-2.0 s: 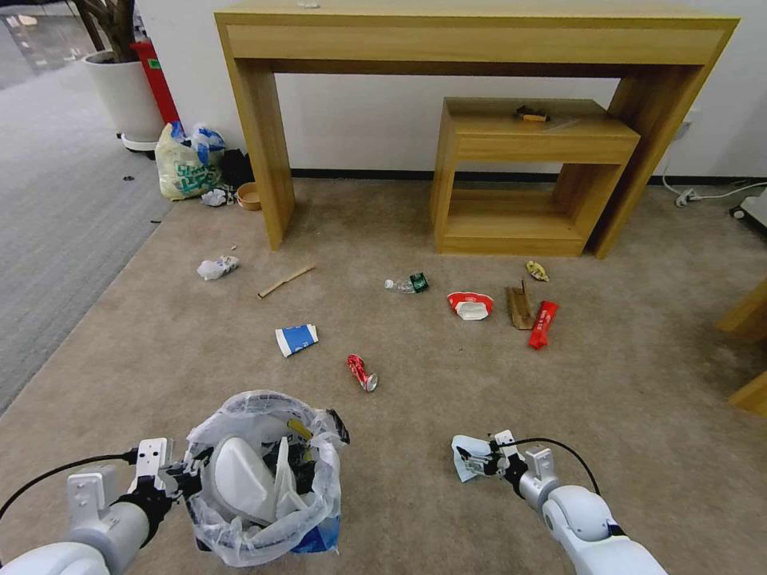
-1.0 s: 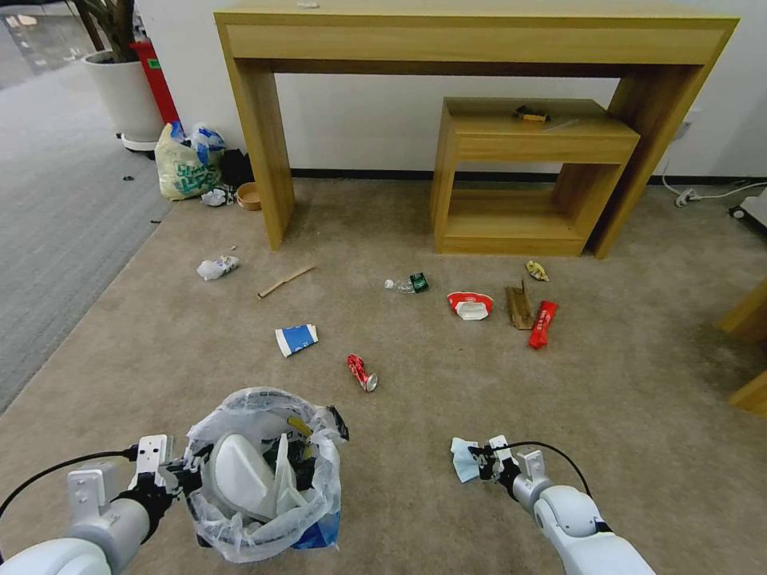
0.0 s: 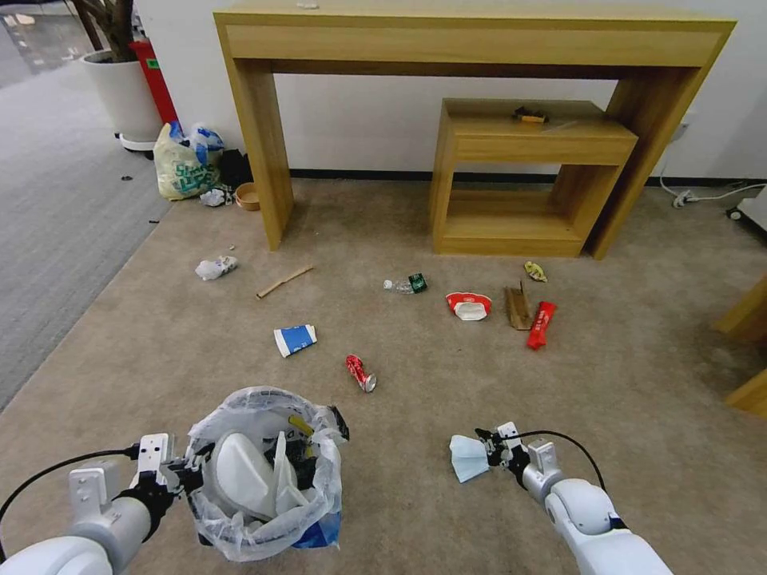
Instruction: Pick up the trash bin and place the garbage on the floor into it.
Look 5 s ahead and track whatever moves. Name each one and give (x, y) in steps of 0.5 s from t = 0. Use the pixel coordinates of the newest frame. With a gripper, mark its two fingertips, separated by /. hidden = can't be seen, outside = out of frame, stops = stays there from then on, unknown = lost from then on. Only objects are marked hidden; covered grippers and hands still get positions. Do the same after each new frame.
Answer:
light blue face mask: (470, 459) (471, 458) (471, 458) (471, 458) (471, 458) (469, 458) (470, 455) (467, 399) (419, 348) (315, 354) (260, 414)
robot's right gripper: (477, 432)/(477, 432) (478, 431)/(478, 431) (481, 434)/(475, 439) (487, 437)/(469, 459) (480, 440)/(457, 466) (468, 448)/(459, 459) (465, 451)/(465, 451) (472, 413)/(472, 413) (425, 327)/(425, 327) (296, 339)/(296, 339) (237, 412)/(237, 412)

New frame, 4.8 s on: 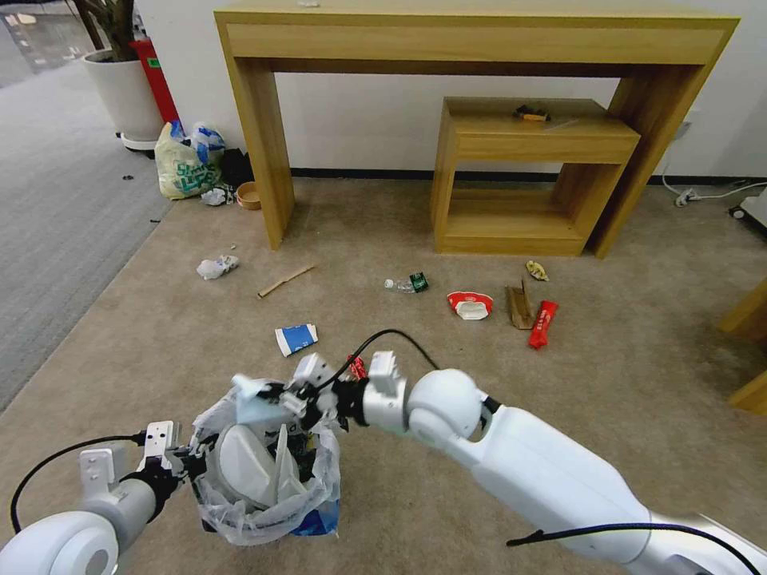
light blue face mask: (261, 402) (259, 432) (256, 462) (255, 495) (255, 495) (258, 502) stops
crushed red soda can: (362, 373) (362, 373) (362, 373) (362, 373) (362, 373) (369, 373) (383, 373) (399, 373) (407, 374) (410, 382) (420, 395)
blue and white paper cup: (296, 339) (296, 339) (296, 339) (296, 339) (296, 339) (303, 339) (316, 340) (330, 340) (337, 340) (338, 347) (345, 358)
robot's right gripper: (260, 385)/(260, 385) (242, 422)/(237, 432) (257, 403)/(235, 446) (306, 340)/(269, 379) (406, 323)/(368, 345) (446, 328)/(407, 346) (458, 332)/(418, 349) (463, 337)/(424, 353) (469, 340)/(429, 354) (490, 350)/(449, 362) (487, 349)/(447, 363)

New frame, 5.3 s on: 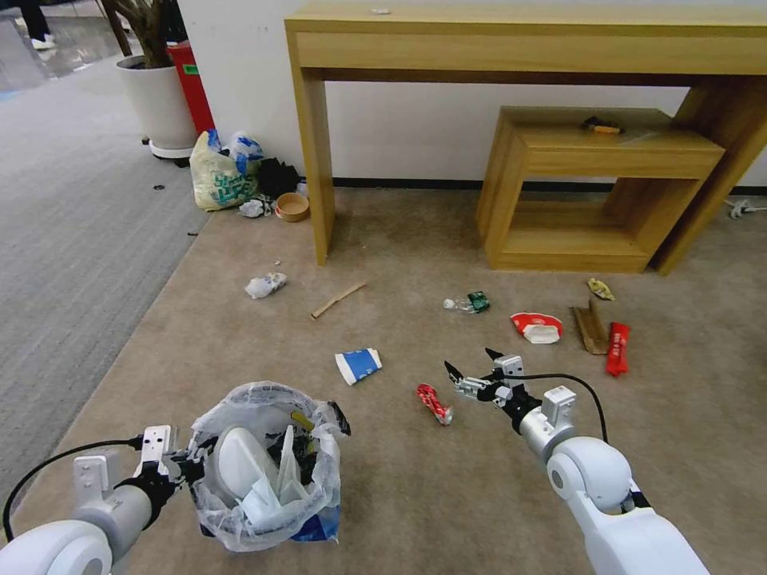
crushed red soda can: (435, 404) (442, 409) (449, 414) (449, 414) (449, 414) (450, 397) (427, 352) (352, 345) (263, 412) (273, 443) (276, 458)
robot's right gripper: (488, 350)/(447, 364) (499, 363)/(460, 373) (484, 390)/(449, 400) (479, 411)/(446, 420) (466, 417)/(444, 425) (463, 412)/(448, 418) (460, 348)/(444, 353) (330, 337)/(311, 350) (266, 413)/(246, 434) (284, 419)/(255, 452) (313, 374)/(270, 410)

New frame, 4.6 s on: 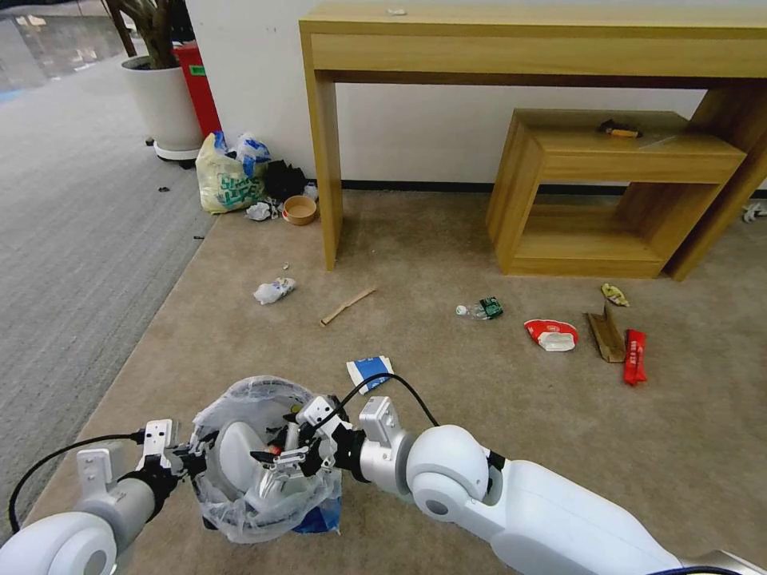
crushed red soda can: (279, 448) (276, 460) (272, 473) (268, 485) stops
blue and white paper cup: (370, 374) (370, 374) (370, 374) (370, 374) (372, 374) (381, 374) (398, 375) (420, 375) (430, 381) (436, 392) (439, 409)
robot's right gripper: (288, 416)/(255, 454) (335, 354)/(292, 384) (459, 342)/(416, 356) (522, 354)/(474, 361) (528, 349)/(480, 353) (524, 351)/(476, 355) stops

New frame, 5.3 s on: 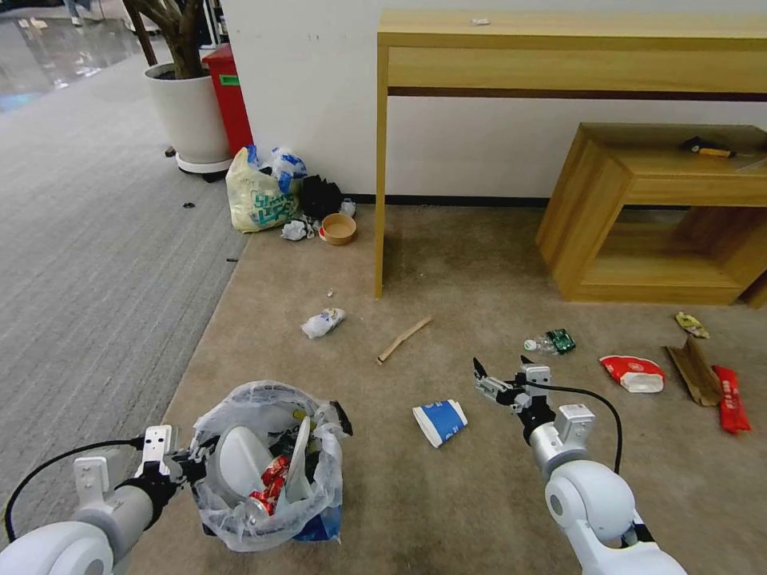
blue and white paper cup: (440, 422) (441, 426) (442, 431) (442, 432) (442, 432) (445, 430) (457, 426) (458, 413) (443, 370) (374, 307) (269, 355)
robot's left gripper: (217, 441)/(218, 441) (214, 442)/(215, 442) (214, 442)/(214, 442) (215, 443)/(215, 443) (216, 443)/(216, 443) (215, 443)/(215, 443) (215, 442)/(215, 442) (213, 440)/(213, 440) (216, 439)/(216, 439) (223, 433)/(223, 433) (228, 428)/(228, 428)
robot's right gripper: (523, 358)/(476, 360) (515, 371)/(470, 375) (483, 408)/(443, 420) (459, 430)/(421, 441) (464, 428)/(427, 440) (460, 424)/(427, 435) (455, 427)/(441, 431) (452, 421)/(452, 421) (454, 373)/(454, 373) (371, 282)/(370, 282) (277, 361)/(277, 361)

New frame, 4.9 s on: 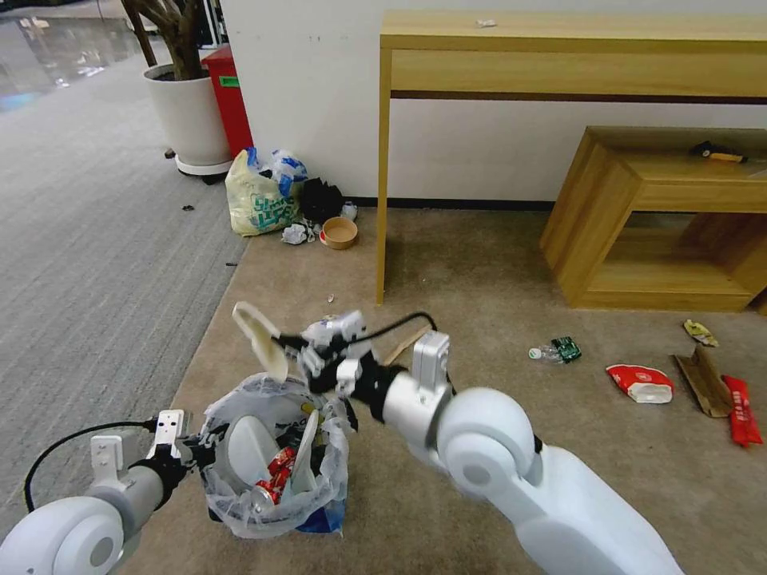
crushed red soda can: (273, 479) (278, 476) (286, 473) (293, 478) (288, 485) (285, 489) (283, 491) stops
blue and white paper cup: (266, 343) (279, 404) (267, 440) (270, 452) (265, 458) (262, 462) (260, 463) stops
robot's right gripper: (276, 344)/(276, 344) (291, 406)/(291, 406) (305, 406)/(286, 420) (366, 340)/(324, 361) (458, 324)/(413, 335) (467, 334)/(422, 344) (465, 337)/(421, 347) (464, 348)/(422, 354) (454, 381)/(415, 382) (448, 385)/(411, 383) (433, 386)/(397, 386)

